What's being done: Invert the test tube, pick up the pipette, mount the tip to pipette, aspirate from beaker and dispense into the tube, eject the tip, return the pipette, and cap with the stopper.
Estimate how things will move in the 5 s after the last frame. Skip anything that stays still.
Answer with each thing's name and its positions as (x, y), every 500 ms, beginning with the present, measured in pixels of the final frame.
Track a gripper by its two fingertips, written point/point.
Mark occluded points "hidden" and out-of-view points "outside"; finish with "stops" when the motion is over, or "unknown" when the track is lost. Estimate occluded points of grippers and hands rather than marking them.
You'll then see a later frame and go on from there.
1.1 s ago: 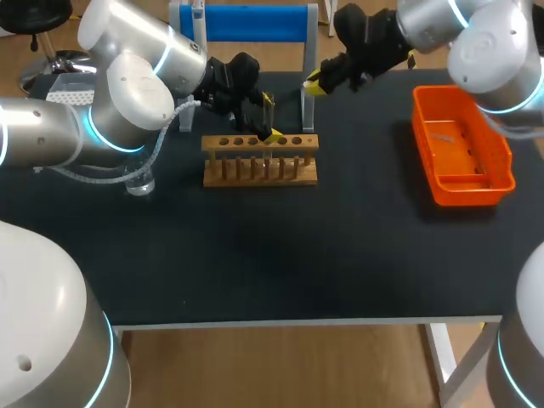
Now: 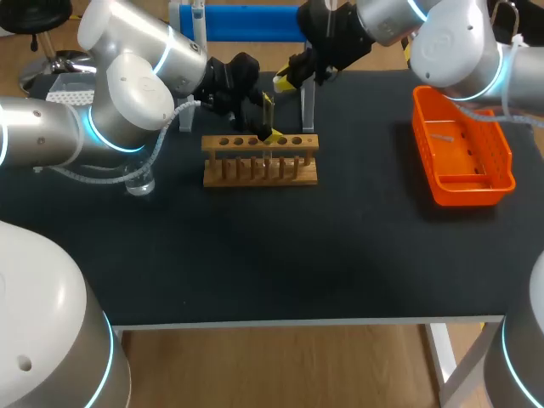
small white stopper: (277, 80) (272, 84) (269, 85) (269, 85) (267, 83) (267, 86) (268, 88) stops
robot's right gripper: (275, 86)/(276, 81) (271, 90)/(271, 85) (268, 92)/(269, 86) (268, 91)/(269, 86) (267, 90)/(268, 84) (266, 94)/(267, 89) (266, 98)/(267, 93) (269, 101)/(274, 79) (280, 98)/(282, 77) (279, 87)/(279, 86) (273, 82)/(273, 82)

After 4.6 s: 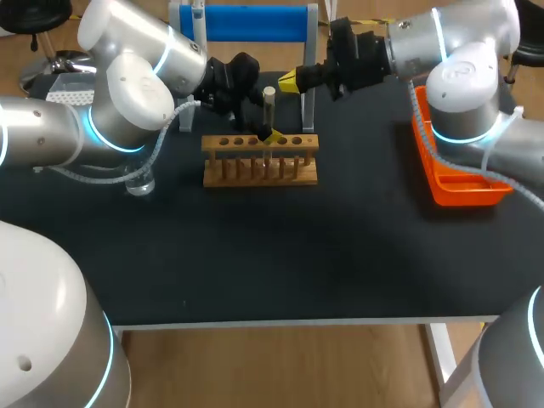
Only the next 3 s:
robot's right gripper: (277, 86)/(277, 86) (272, 82)/(272, 82) (265, 81)/(265, 81) (261, 85)/(261, 85) (260, 88)/(260, 88) (264, 79)/(264, 79) (286, 75)/(288, 68)

